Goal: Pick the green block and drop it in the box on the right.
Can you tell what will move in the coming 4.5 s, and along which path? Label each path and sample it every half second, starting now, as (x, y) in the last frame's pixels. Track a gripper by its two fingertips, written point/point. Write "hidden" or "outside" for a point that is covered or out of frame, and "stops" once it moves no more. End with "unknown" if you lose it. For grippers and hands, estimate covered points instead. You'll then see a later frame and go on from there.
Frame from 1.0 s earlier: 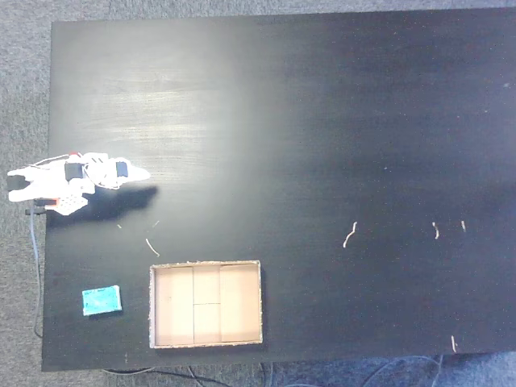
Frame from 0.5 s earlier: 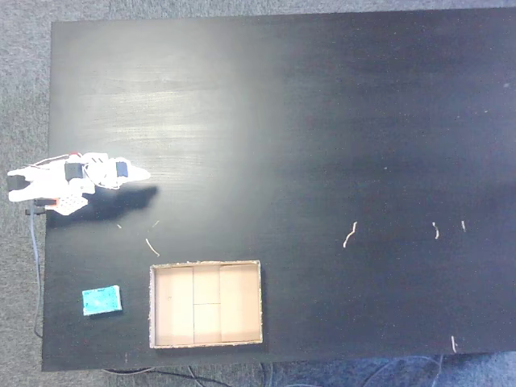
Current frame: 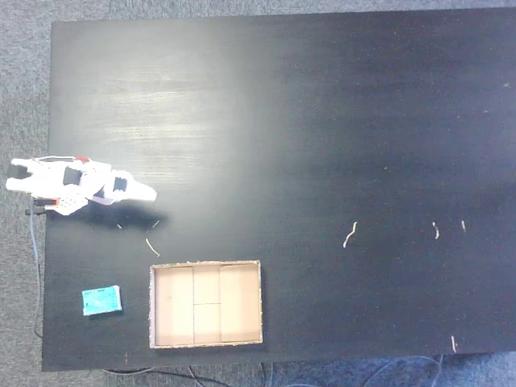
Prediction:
blue-green block: (102, 301) (102, 301) (102, 301) (102, 301) (139, 301) (177, 301) (199, 311) (196, 305) stops
gripper: (158, 189)/(158, 189) (90, 248)/(55, 264) (90, 270)/(56, 285) (103, 286)/(74, 297) (104, 283)/(92, 289) (185, 295)/(174, 305) (174, 292)/(152, 310) (78, 266)/(78, 266) (151, 185)/(151, 185) (148, 168)/(148, 169)

